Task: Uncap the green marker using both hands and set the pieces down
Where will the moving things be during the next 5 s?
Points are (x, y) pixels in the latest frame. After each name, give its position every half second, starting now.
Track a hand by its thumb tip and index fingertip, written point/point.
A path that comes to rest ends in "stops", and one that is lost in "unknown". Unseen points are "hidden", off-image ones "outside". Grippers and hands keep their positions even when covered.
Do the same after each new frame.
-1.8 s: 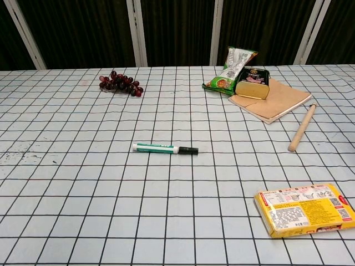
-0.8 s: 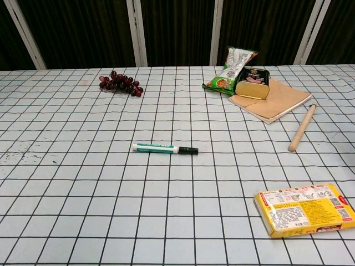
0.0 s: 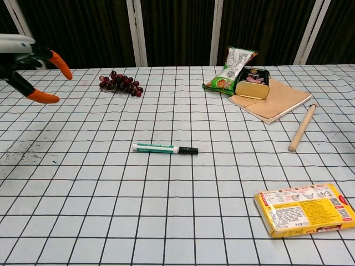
green and white marker: (159, 149) (159, 149) (159, 149) (159, 149) (159, 149) (159, 149) (160, 150) (156, 141) (149, 126) (139, 92) (151, 71)
black marker cap: (189, 151) (189, 151) (189, 151) (189, 151) (189, 151) (189, 151) (190, 151) (187, 141) (181, 125) (174, 89) (187, 67)
left robot hand: (58, 100)/(70, 78) (111, 120)/(115, 104) (134, 139)/(135, 124) (147, 148)/(147, 132) (151, 154)/(151, 140) (154, 155)/(154, 143) (158, 155)/(158, 145) (155, 146)/(154, 137) (149, 131)/(147, 122) (139, 97)/(138, 88) (150, 76)/(148, 66)

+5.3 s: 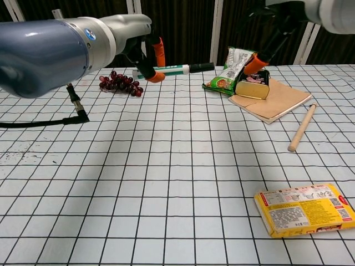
green and white marker: (164, 71) (170, 72) (169, 74) (171, 77) (176, 80) (177, 80) (176, 79) (176, 78) (176, 78) (175, 78) (174, 79)
black marker cap: (201, 68) (208, 69) (207, 71) (208, 74) (212, 78) (214, 78) (214, 78) (212, 77) (214, 76) (211, 76) (210, 76)
left robot hand: (164, 76)/(162, 67) (170, 78)/(167, 68) (169, 79)/(167, 70) (171, 83)/(169, 73) (176, 85)/(173, 76) (177, 85)/(173, 76) (176, 84)/(173, 74) (176, 83)/(173, 73) (176, 82)/(173, 73) (175, 83)/(172, 74) (174, 84)/(171, 75)
right robot hand: (245, 72)/(237, 32) (209, 85)/(207, 57) (216, 82)/(215, 61) (214, 78)/(215, 65) (211, 79)/(212, 68) (211, 80)/(213, 70) (211, 79)/(214, 72) (210, 84)/(212, 73) (210, 83)/(212, 73) (212, 81)/(215, 74) (214, 82)/(216, 74)

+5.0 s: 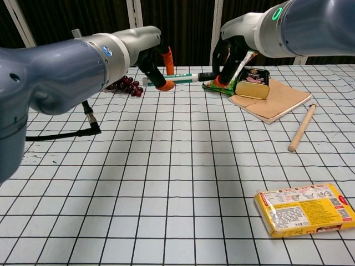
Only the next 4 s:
green and white marker: (174, 79) (172, 80) (171, 83) (169, 84) (153, 95) (147, 113) (148, 125) (148, 133) (148, 135)
black marker cap: (210, 76) (209, 78) (209, 81) (213, 82) (225, 90) (225, 115) (226, 140) (234, 160) (237, 164)
left robot hand: (174, 84)/(171, 75) (172, 85)/(170, 75) (171, 88)/(168, 78) (169, 89)/(166, 79) (153, 99)/(150, 90) (143, 111)/(145, 103) (111, 101)/(118, 86) (58, 79)/(69, 53) outside
right robot hand: (214, 82)/(216, 74) (210, 84)/(212, 75) (215, 83)/(216, 78) (218, 84)/(219, 79) (230, 93)/(231, 88) (231, 114)/(230, 103) (250, 107)/(247, 83) (287, 77)/(284, 38) outside

